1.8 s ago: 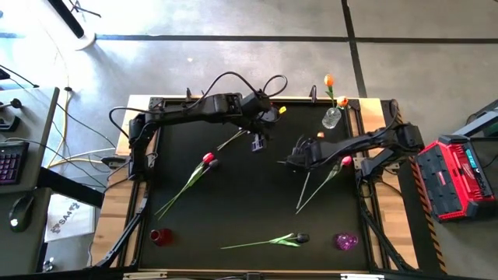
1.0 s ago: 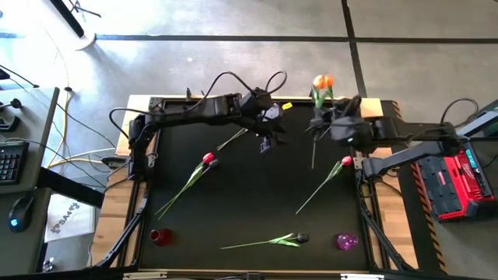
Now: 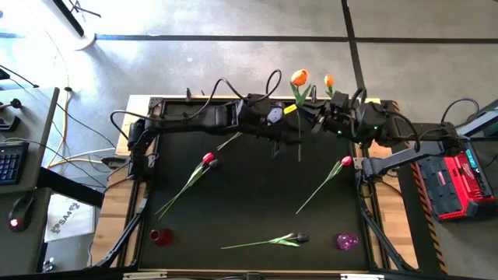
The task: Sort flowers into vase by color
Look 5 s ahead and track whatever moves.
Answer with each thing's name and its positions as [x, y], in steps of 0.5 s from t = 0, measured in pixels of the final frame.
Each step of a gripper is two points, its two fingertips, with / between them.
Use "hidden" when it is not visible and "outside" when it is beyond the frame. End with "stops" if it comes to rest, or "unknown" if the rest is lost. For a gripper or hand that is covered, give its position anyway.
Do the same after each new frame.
orange tulip: [300, 109] [302, 108] [304, 107] [303, 117] [310, 113] [342, 89] [361, 77] [353, 89] [350, 94] [349, 97] [343, 105]
left gripper: [303, 142]/[304, 129] [299, 141]/[299, 133] [294, 140]/[294, 136] [287, 142]/[287, 140] [281, 144]/[283, 136] [276, 143]/[278, 134] [273, 141]/[275, 132] [271, 139]/[274, 130] stops
right gripper: [297, 109]/[298, 107] [298, 109]/[299, 107] [299, 109]/[300, 107] [297, 115]/[298, 113] [304, 111]/[305, 109] [337, 88]/[339, 86] [358, 77]/[360, 74] [350, 89]/[353, 87] [348, 94]/[350, 92] [347, 96]/[350, 92] [340, 102]/[346, 94]

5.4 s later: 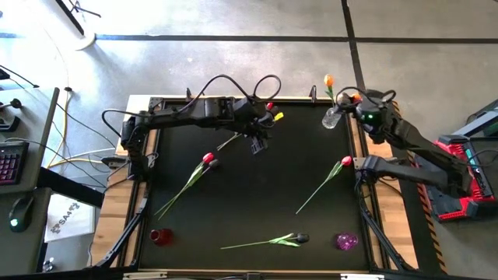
left gripper: [271, 138]/[273, 129] [263, 130]/[266, 121] [263, 126]/[266, 117] [265, 123]/[267, 113] [276, 133]/[277, 121] [271, 140]/[273, 128] [266, 146]/[269, 136] [255, 145]/[257, 136] [243, 143]/[244, 134] [236, 141]/[237, 133] [236, 141]/[237, 133]
right gripper: [339, 107]/[346, 95] [350, 107]/[351, 89] [344, 104]/[343, 89] [326, 110]/[325, 100] [312, 133]/[312, 123] [313, 160]/[311, 149] [313, 187]/[309, 176] [316, 188]/[313, 180] [320, 183]/[317, 178] [322, 179]/[319, 176] [320, 176]/[317, 174]

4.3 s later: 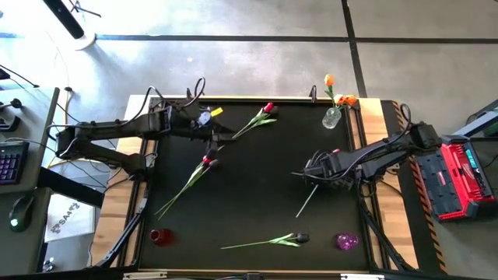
pink tulip: [321, 180] [319, 178] [317, 177] [312, 172] [312, 169] [337, 191] [363, 219] [365, 226] [367, 234] [365, 237] [361, 239]
left gripper: [236, 141]/[237, 133] [236, 141]/[237, 133] [236, 141]/[237, 133] [236, 141]/[237, 133] [237, 137]/[237, 131] [246, 135]/[245, 129] [258, 142]/[256, 135] [262, 148]/[260, 140] [267, 153]/[264, 146] [268, 156]/[265, 148] [268, 157]/[265, 149]
right gripper: [322, 180]/[320, 177] [321, 177]/[318, 175] [319, 174]/[316, 173] [315, 171]/[312, 169] [313, 172]/[312, 170] [336, 194]/[336, 191] [363, 220]/[363, 217] [365, 225]/[365, 222] [368, 230]/[367, 227] [368, 233]/[367, 230] [366, 239]/[364, 230]

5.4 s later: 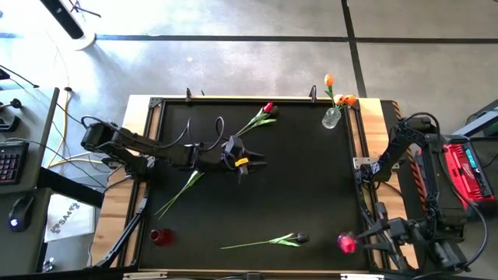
red tulip: [248, 125] [248, 125] [248, 125] [248, 125] [248, 125] [247, 124] [247, 123] [249, 122] [272, 105] [281, 119] [285, 136]
left gripper: [268, 163]/[265, 156] [267, 164]/[265, 158] [253, 158]/[254, 152] [240, 153]/[243, 147] [239, 145]/[240, 139] [242, 137]/[240, 131] [244, 130]/[241, 125] [244, 127]/[243, 124] [263, 116]/[263, 114] [271, 132]/[271, 130] [276, 150]/[276, 147]
right gripper: [363, 247]/[357, 236] [373, 257]/[369, 247] [359, 215]/[358, 206] [345, 173]/[347, 165] [332, 156]/[335, 150] [319, 146]/[322, 140] [309, 139]/[312, 134] [307, 141]/[310, 136] [299, 145]/[301, 139] [288, 148]/[292, 140] [279, 146]/[288, 137]

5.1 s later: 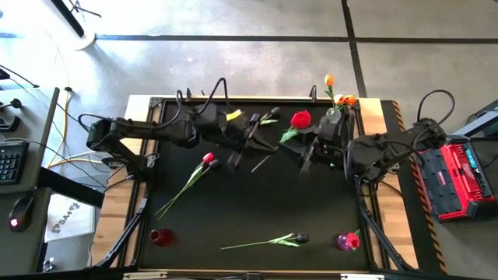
red tulip: [286, 138] [286, 140] [295, 149] [324, 165] [340, 181] [345, 198] [350, 214] [352, 221] stops
left gripper: [276, 152]/[276, 149] [276, 154]/[276, 151] [277, 157]/[278, 150] [277, 156]/[278, 149] [277, 152]/[278, 145] [278, 147]/[278, 141] [278, 143]/[278, 136] [271, 146]/[271, 139] [259, 154]/[261, 147] [239, 160]/[240, 152] [214, 166]/[209, 159]
right gripper: [278, 145]/[288, 135] [278, 145]/[280, 142] [289, 152]/[290, 150] [319, 170]/[320, 167] [336, 186]/[337, 184] [342, 201]/[342, 198] [348, 216]/[348, 213] [355, 223]/[354, 217] [362, 224]/[359, 213] [367, 222]/[364, 209] [357, 189]/[357, 183]

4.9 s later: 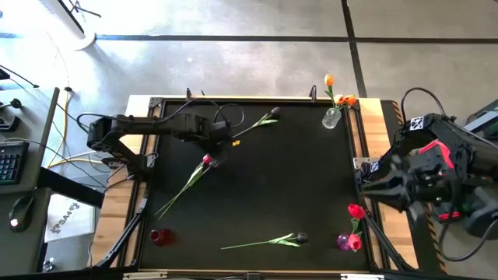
pinkish-red tulip: [190, 182] [190, 182] [190, 182] [190, 181] [190, 181] [194, 176] [215, 161] [243, 150] [268, 149] [293, 149] [300, 152]
left gripper: [217, 164]/[212, 157] [203, 172]/[197, 166] [197, 177]/[190, 172] [200, 171]/[197, 169] [200, 170]/[198, 168] [205, 168]/[203, 166] [226, 151]/[225, 148] [251, 138]/[250, 135] [274, 139]/[273, 137] [296, 141]/[296, 138] [298, 148]/[300, 141]
right gripper: [361, 194]/[362, 187] [338, 170]/[340, 166] [321, 160]/[322, 156] [318, 159]/[319, 156] [317, 160]/[318, 156] [317, 160]/[318, 156] [317, 161]/[318, 156] [313, 160]/[315, 154] [305, 156]/[306, 147] [296, 152]/[298, 141] [298, 154]/[299, 148]

